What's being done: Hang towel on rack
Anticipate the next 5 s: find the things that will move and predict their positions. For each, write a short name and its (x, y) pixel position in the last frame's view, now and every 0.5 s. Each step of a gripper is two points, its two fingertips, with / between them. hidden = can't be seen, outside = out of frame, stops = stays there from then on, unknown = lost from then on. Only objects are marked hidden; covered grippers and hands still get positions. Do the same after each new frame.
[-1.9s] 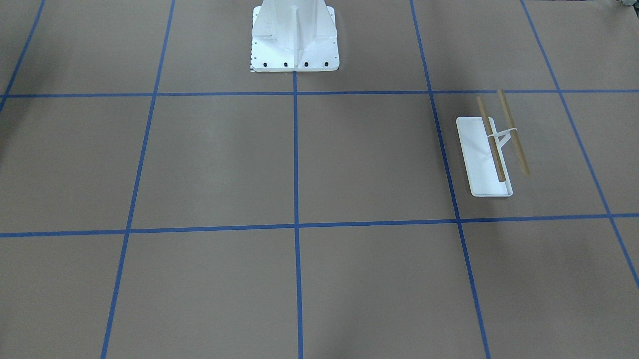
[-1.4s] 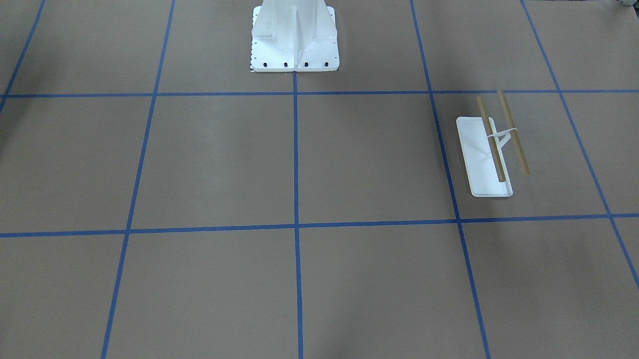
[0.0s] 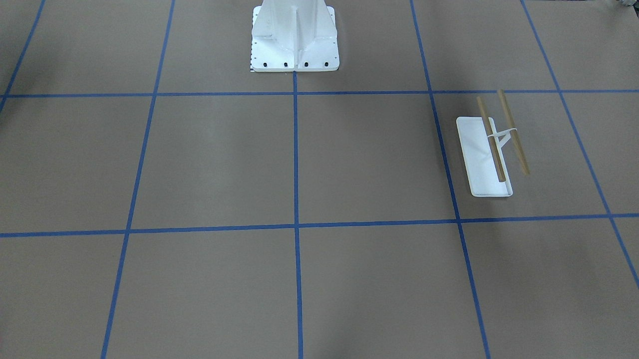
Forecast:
blue towel: hidden hidden hidden hidden hidden (26, 164) (102, 158) (179, 152) (221, 143) (232, 141) (233, 141)
robot's left gripper: outside outside outside outside outside/(620, 173) (583, 190)/(552, 192) (470, 187)/(438, 195) (389, 166)/(359, 179) (326, 147)/(294, 159) (289, 130)/(256, 140) (274, 127)/(240, 137)
robot's right gripper: outside outside outside outside outside outside (95, 151)/(93, 151) (175, 135)/(174, 136) (219, 124)/(218, 124) (231, 122)/(230, 123) (235, 120)/(234, 120)

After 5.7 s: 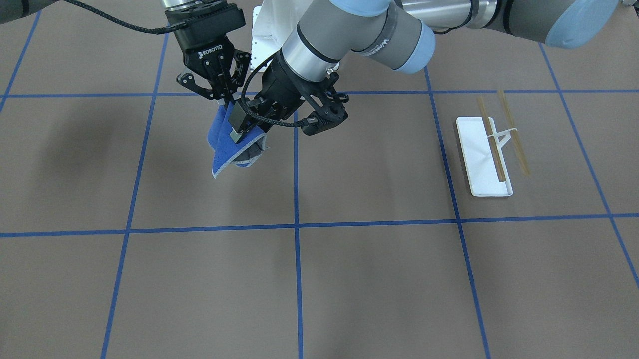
blue towel: (234, 139) (230, 134) (247, 150) (276, 162) (333, 155) (412, 145) (454, 137) (485, 131) (499, 129) stops
robot's left gripper: (260, 132)/(230, 140) (245, 140)/(243, 141) (247, 143)/(246, 143) (280, 145)/(280, 145) (353, 139)/(353, 139) (428, 130)/(427, 130) (499, 119)/(499, 119) (541, 114)/(541, 114) (550, 120)/(550, 121) (559, 121)/(552, 127) (597, 121)/(580, 130)
robot's right gripper: (233, 116)/(232, 117) (228, 113)/(227, 113) (228, 107)/(209, 116) (186, 111)/(138, 128) (113, 141)/(61, 154) (28, 177)/outside outside outside outside outside outside

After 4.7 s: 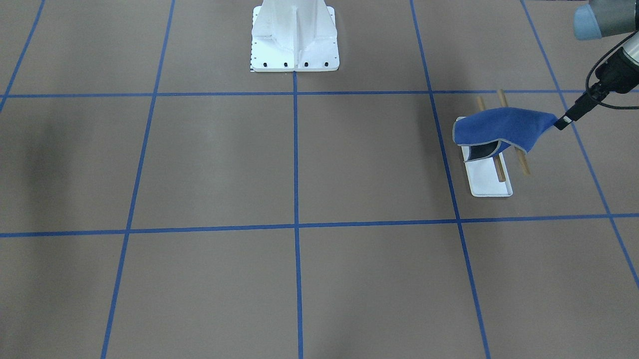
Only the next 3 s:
robot's left gripper: (570, 117)/(558, 128) (620, 126)/(597, 132) outside/(637, 145) outside outside outside outside

